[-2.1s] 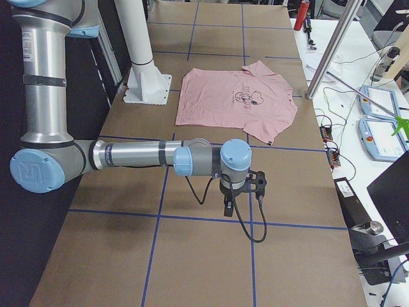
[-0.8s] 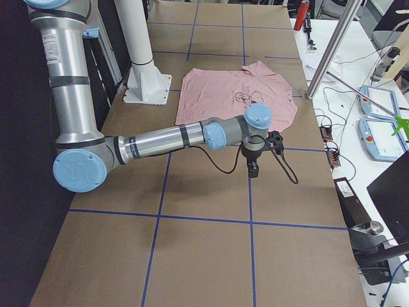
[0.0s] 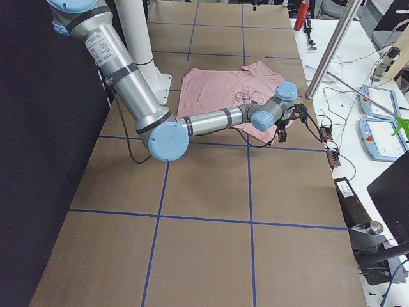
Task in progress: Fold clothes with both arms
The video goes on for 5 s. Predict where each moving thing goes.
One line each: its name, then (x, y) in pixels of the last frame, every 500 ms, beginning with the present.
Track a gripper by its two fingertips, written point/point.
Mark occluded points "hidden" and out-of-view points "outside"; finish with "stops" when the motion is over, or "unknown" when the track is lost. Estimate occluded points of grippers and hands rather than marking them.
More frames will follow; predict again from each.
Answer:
robot's right gripper: (276, 126)/(280, 141) (276, 125)/(280, 138) (272, 130)/(276, 143) (270, 134)/(274, 147) (268, 135)/(271, 147) (269, 139)/(270, 144) (270, 135)/(270, 136) (264, 114)/(264, 114) (267, 105)/(267, 106) (272, 102)/(272, 102) (270, 97)/(272, 103)

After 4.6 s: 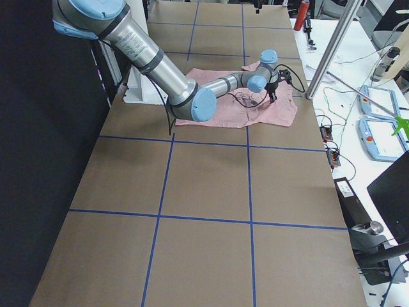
robot's left gripper: (260, 10)/(257, 15) (261, 12)/(259, 17) (259, 31)/(260, 36) (257, 47)/(260, 53) (257, 57)/(260, 64) (257, 59)/(260, 66) (258, 61)/(260, 65) (260, 64)/(260, 64) (261, 60)/(261, 60) (261, 76)/(261, 76) (260, 83)/(261, 85)
robot's right gripper: (272, 102)/(272, 102) (269, 94)/(271, 103) (260, 85)/(261, 96) (247, 86)/(246, 97) (245, 87)/(244, 99) (245, 88)/(244, 99) (245, 88)/(244, 100) (244, 90)/(243, 102) (244, 93)/(243, 105) stops

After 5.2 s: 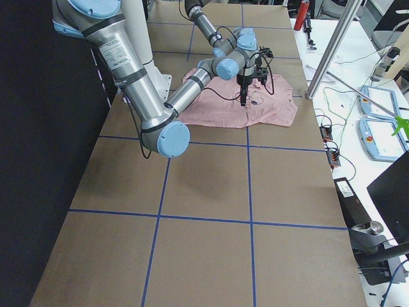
robot's left gripper: (260, 82)/(262, 85) (247, 71)/(251, 75) (233, 50)/(234, 55) (228, 45)/(229, 49) (228, 45)/(229, 49) (228, 44)/(228, 49) (228, 44)/(228, 49) (228, 44)/(228, 49) (228, 45)/(228, 49) (220, 49)/(222, 54) (201, 61)/(205, 67)
robot's right gripper: (244, 93)/(243, 105) (237, 93)/(235, 106) (217, 100)/(214, 113) (195, 107)/(192, 120) (186, 111)/(182, 123) (183, 114)/(179, 125) (180, 117)/(177, 128) (178, 120)/(176, 124) (178, 120)/(178, 121) (182, 115)/(182, 116) (185, 111)/(185, 112)

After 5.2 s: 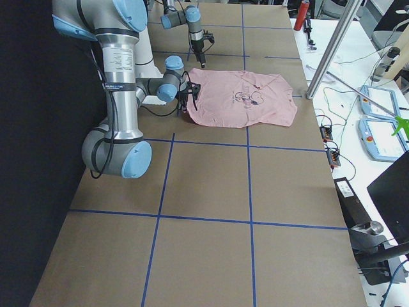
pink t-shirt: (239, 98) (239, 98) (239, 98) (239, 98) (239, 98) (239, 98) (239, 97) (233, 97) (225, 95) (223, 98) (228, 98)
robot's left gripper: (197, 63)/(201, 70) (194, 66)/(198, 73) (191, 67)/(195, 74) (189, 68)/(193, 75) (189, 72)/(190, 74) (189, 72)/(189, 72) (189, 70)/(189, 70) (184, 63)/(184, 63) (173, 60)/(173, 60) (181, 58)/(181, 58) (203, 55)/(203, 55)
robot's right gripper: (186, 110)/(186, 110) (186, 109)/(186, 109) (186, 109)/(186, 109) (186, 109)/(186, 109) (186, 109)/(186, 109) (187, 109)/(187, 109) (186, 107)/(186, 108) (178, 101)/(178, 101) (161, 90)/(160, 91) (173, 86)/(173, 86) (209, 88)/(209, 89)

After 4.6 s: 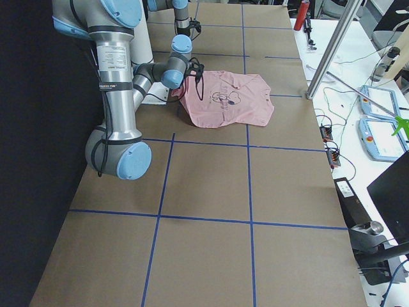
pink t-shirt: (223, 98) (229, 98) (236, 97) (240, 97) (242, 97) stops
robot's left gripper: (186, 56)/(186, 56) (207, 56)/(207, 56) (231, 57)/(231, 57) (247, 61)/(247, 61) (254, 66)/(254, 66) (257, 67)/(257, 67) (258, 68)/(258, 68) (258, 67)/(260, 69) (256, 61)/(262, 67) stops
robot's right gripper: (181, 86)/(180, 86) (217, 91)/(217, 92) (242, 96)/(242, 96) (258, 109)/(258, 109) (267, 112)/(267, 113) (274, 114)/(273, 114) (273, 112)/(272, 112) (271, 110)/(269, 116) (263, 106)/(260, 119) (240, 109)/(237, 122) (228, 116)/(225, 128)

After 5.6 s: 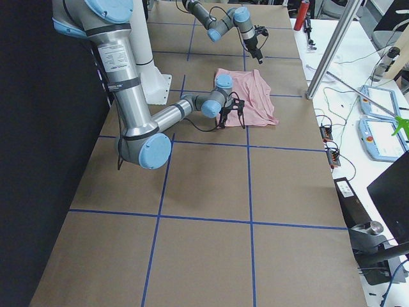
pink t-shirt: (243, 98) (235, 100) (226, 102) (217, 102) (208, 103) (206, 103) (206, 103) (207, 103) (209, 102) (221, 97) (227, 94)
robot's left gripper: (254, 59)/(260, 64) (254, 59)/(260, 64) (253, 57)/(258, 62) (250, 58)/(256, 64) (232, 64)/(238, 70) (219, 69)/(226, 76) (215, 72)/(221, 78) (216, 75)/(218, 77) (223, 73)/(223, 73) (242, 69)/(242, 69) (263, 71)/(263, 71)
robot's right gripper: (223, 122)/(222, 125) (212, 118)/(212, 118) (178, 108)/(178, 108) (164, 96)/(162, 101) (178, 82)/(174, 95) (186, 78)/(183, 91) (187, 75)/(184, 89) (188, 75)/(184, 88) (188, 75)/(184, 88) (192, 75)/(188, 89) (196, 75)/(192, 89)

